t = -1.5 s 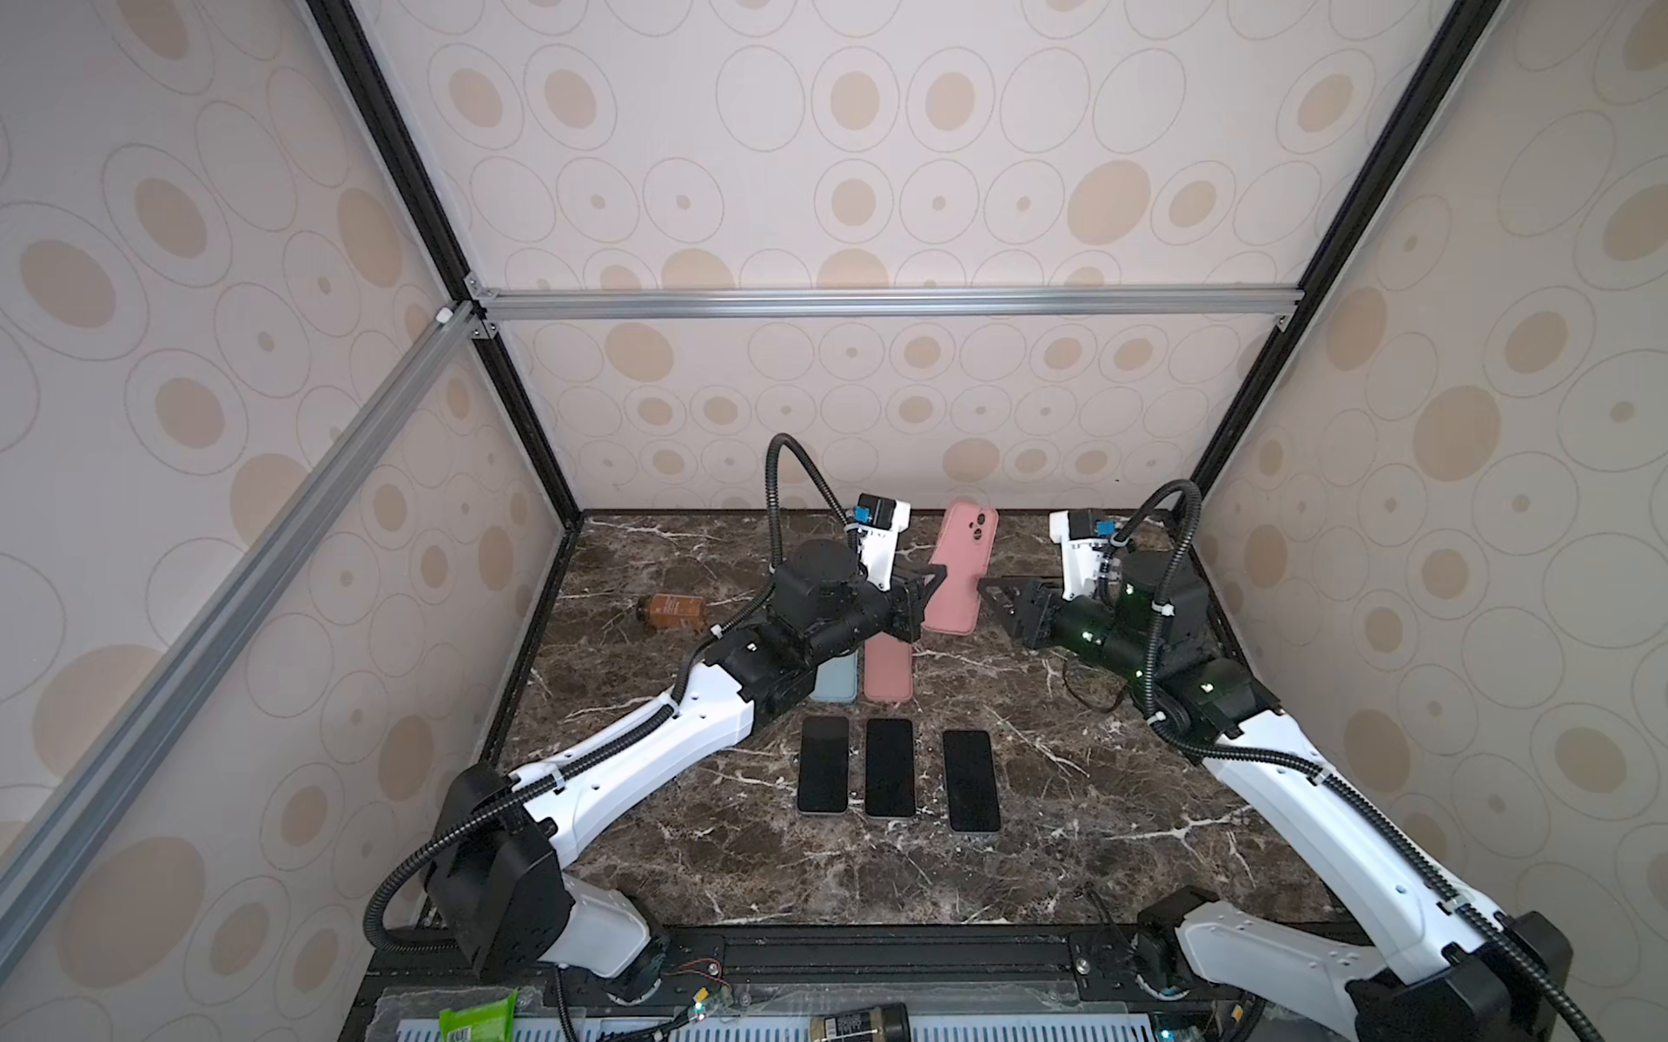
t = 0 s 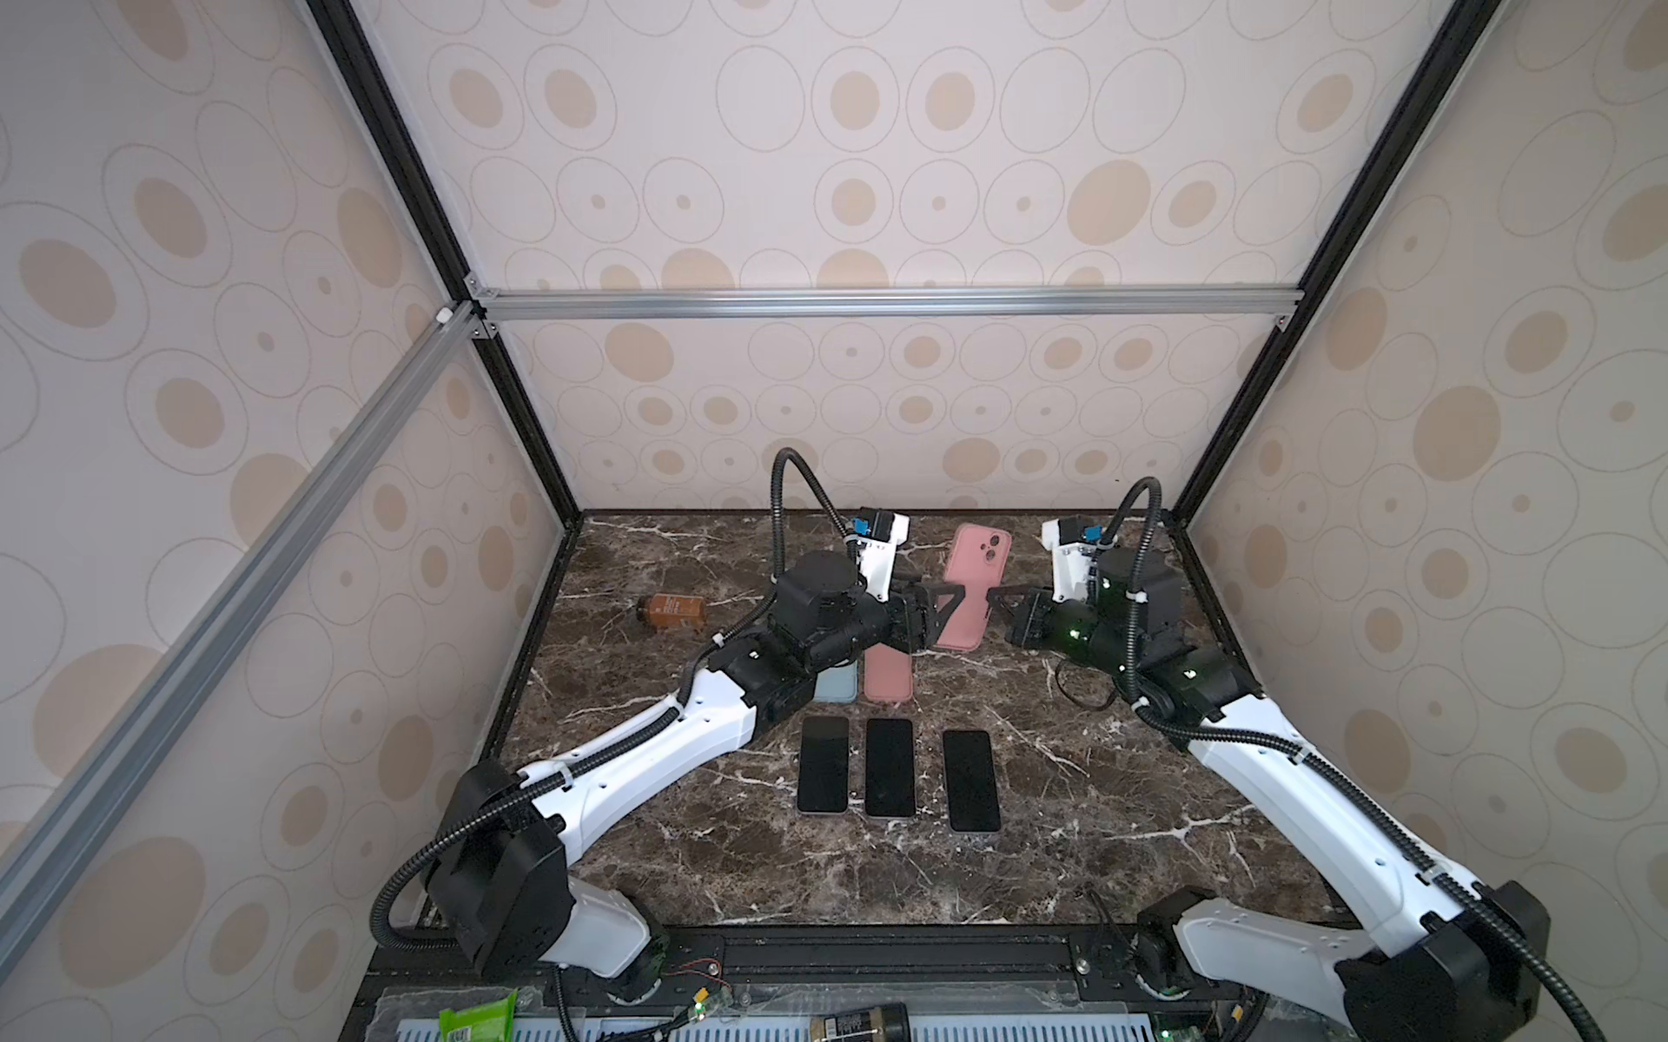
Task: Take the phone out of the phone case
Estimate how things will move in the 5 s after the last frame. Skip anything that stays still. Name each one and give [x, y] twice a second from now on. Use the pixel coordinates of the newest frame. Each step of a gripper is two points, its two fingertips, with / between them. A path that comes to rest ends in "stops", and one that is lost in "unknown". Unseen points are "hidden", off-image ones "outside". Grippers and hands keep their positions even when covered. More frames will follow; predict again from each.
pink phone case: [970, 589] [965, 627] [957, 649] [955, 662] stops
robot's left gripper: [919, 578]/[958, 588] [873, 607]/[921, 613] [867, 626]/[913, 631] [860, 634]/[910, 639] [861, 633]/[916, 640] [862, 633]/[917, 640] [813, 571]/[877, 582] [703, 628]/[774, 630] [648, 647]/[719, 642] [620, 660]/[690, 654] [619, 646]/[686, 639]
robot's right gripper: [990, 594]/[992, 594] [998, 637]/[1000, 637] [977, 655]/[979, 655] [977, 661]/[979, 662] [979, 665]/[981, 665] [972, 659]/[987, 661] [971, 607]/[1022, 611] [1018, 626]/[1081, 626] [1056, 648]/[1121, 651] stops

